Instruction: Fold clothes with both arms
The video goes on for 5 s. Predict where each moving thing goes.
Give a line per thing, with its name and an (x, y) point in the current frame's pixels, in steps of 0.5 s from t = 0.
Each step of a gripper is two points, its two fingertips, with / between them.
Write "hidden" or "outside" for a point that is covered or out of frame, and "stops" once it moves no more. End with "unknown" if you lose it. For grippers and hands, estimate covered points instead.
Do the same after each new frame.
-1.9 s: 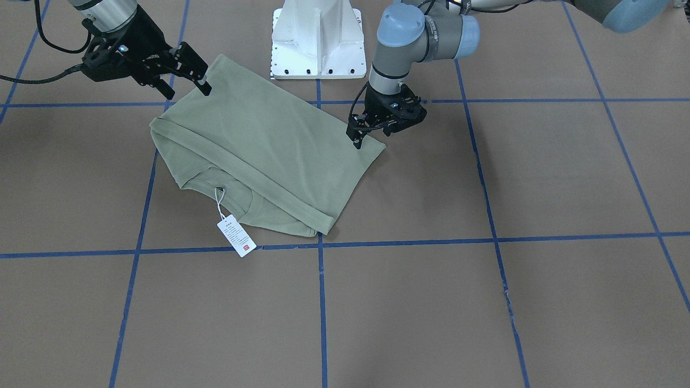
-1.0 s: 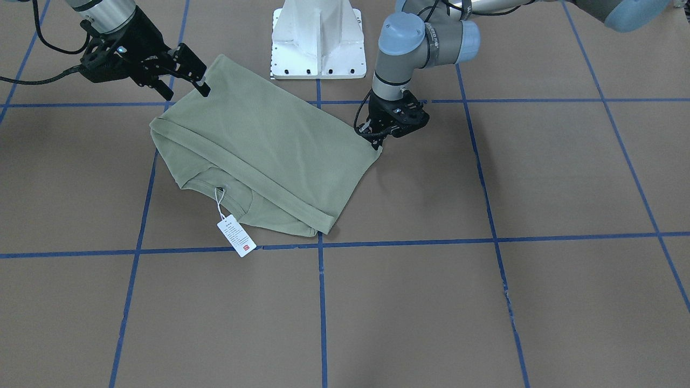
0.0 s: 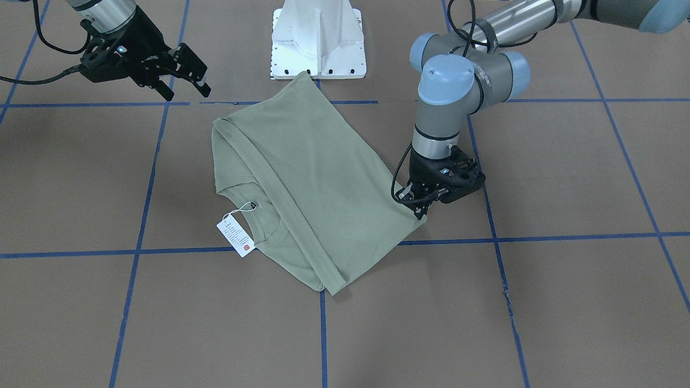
green T-shirt with tag: (308, 183) (320, 207) (330, 228) stops
robot's left gripper: (420, 217)/(419, 217) (414, 292)/(413, 292) (413, 324)/(404, 326) (439, 310)/(398, 314) (465, 246)/(422, 245) (466, 216)/(422, 214) (469, 216)/(426, 215) (472, 218)/(429, 216) stops
robot's right gripper: (208, 96)/(174, 100) (211, 95)/(177, 99) (212, 104)/(178, 107) (243, 123)/(206, 125) (287, 138)/(249, 142) (294, 136)/(260, 144) (295, 134)/(263, 144) (301, 135)/(278, 146) (296, 140)/(281, 148) stops

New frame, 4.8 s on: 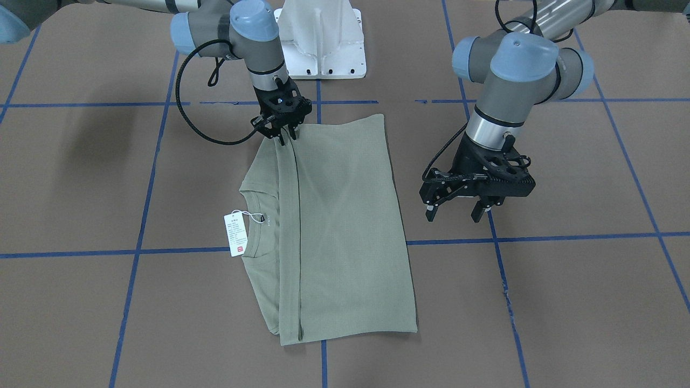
robot's right gripper: (293, 139)/(282, 145) (290, 141)/(285, 143) (283, 139)/(283, 139) (280, 136)/(280, 136) (272, 142)/(272, 142) (243, 142)/(243, 142) (239, 130)/(230, 134) (274, 128)/(243, 140) (289, 160)/(258, 171) (290, 179)/(274, 185) (288, 178)/(278, 183)

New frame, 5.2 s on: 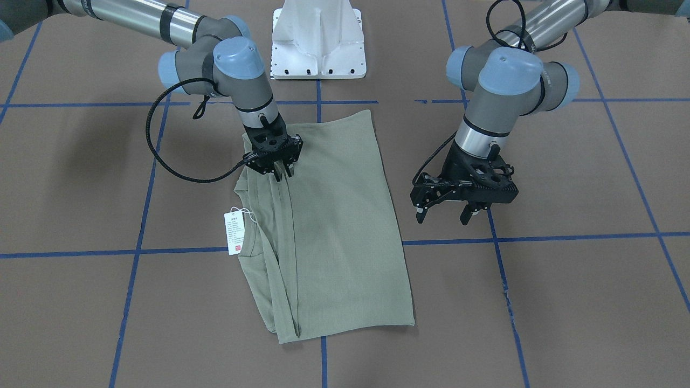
robot's left gripper: (461, 224)/(420, 221) (461, 224)/(420, 221) (460, 224)/(419, 222) (457, 223)/(416, 221) (455, 222)/(415, 221) (455, 222)/(415, 220) (453, 220)/(413, 217) (451, 216)/(410, 211) stops
robot's right gripper: (288, 177)/(278, 181) (284, 176)/(283, 176) (282, 176)/(282, 176) (257, 173)/(257, 173) (245, 168)/(245, 168) (248, 170)/(233, 175) (271, 190)/(233, 203) (280, 247)/(239, 257) (278, 289)/(236, 299) (276, 293)/(234, 304) (256, 305)/(213, 316)

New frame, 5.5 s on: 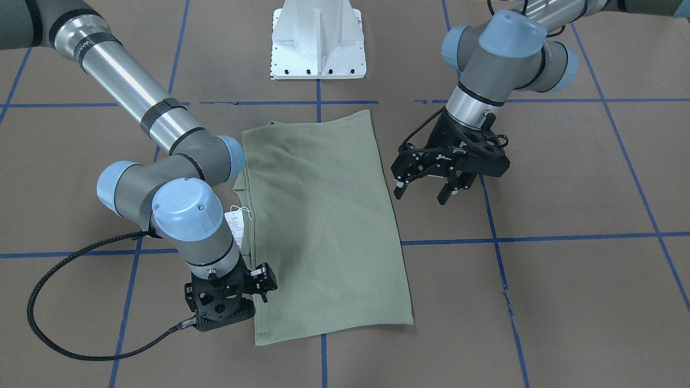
robot's left gripper: (431, 196)/(392, 190) (389, 143)/(358, 146) (375, 118)/(349, 127) (368, 105)/(344, 116) (370, 110)/(347, 121) (371, 114)/(350, 124) (362, 120)/(358, 122) (358, 113)/(357, 114) (355, 106)/(355, 106) stops
robot's right gripper: (264, 294)/(219, 307) (255, 217)/(213, 227) (246, 171)/(205, 178) (245, 166)/(205, 173) (246, 166)/(206, 173) (246, 166)/(206, 173) (247, 166)/(207, 173) (257, 159)/(219, 158) (271, 139)/(242, 127) (273, 129)/(245, 115) (276, 131)/(248, 117)

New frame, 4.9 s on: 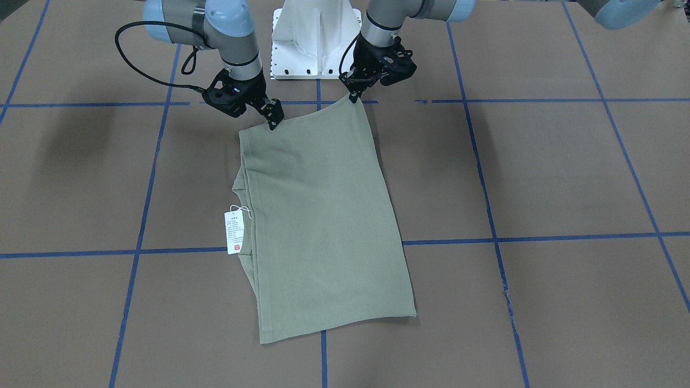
green T-shirt with tag: (322, 223) (322, 223) (322, 223) (322, 222) (321, 218) (320, 213) (319, 207) (318, 202) (317, 196) (318, 204) (319, 214)
robot's left gripper: (353, 101)/(352, 102) (353, 102)/(352, 102) (353, 101)/(352, 102) (353, 102)/(352, 102) (353, 102)/(353, 103) (354, 102)/(353, 102) (355, 79)/(354, 79) (350, 62)/(349, 62) (363, 104)/(362, 104) (372, 172)/(370, 172) (381, 212)/(380, 212)
robot's right gripper: (274, 130)/(247, 116) (279, 137)/(251, 122) (277, 138)/(249, 123) (275, 136)/(252, 124) (267, 132)/(264, 130) (273, 123)/(271, 122) (277, 93)/(276, 92) (273, 77)/(272, 77) (268, 118)/(266, 118) (271, 173)/(269, 172) (275, 220)/(273, 219)

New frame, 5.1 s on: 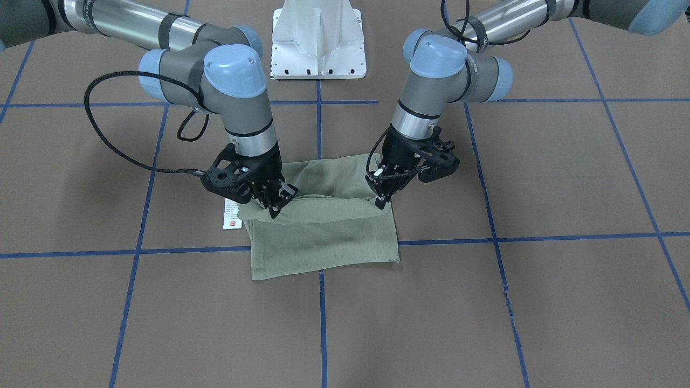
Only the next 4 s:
robot's left gripper: (382, 217)/(381, 217) (413, 254)/(403, 259) (445, 259)/(412, 271) (526, 258)/(487, 263) outside/(661, 230) outside outside outside outside
robot's right gripper: (276, 224)/(274, 223) (274, 261)/(265, 256) (264, 283)/(229, 268) (182, 296)/(139, 286) (16, 274)/outside outside outside outside outside

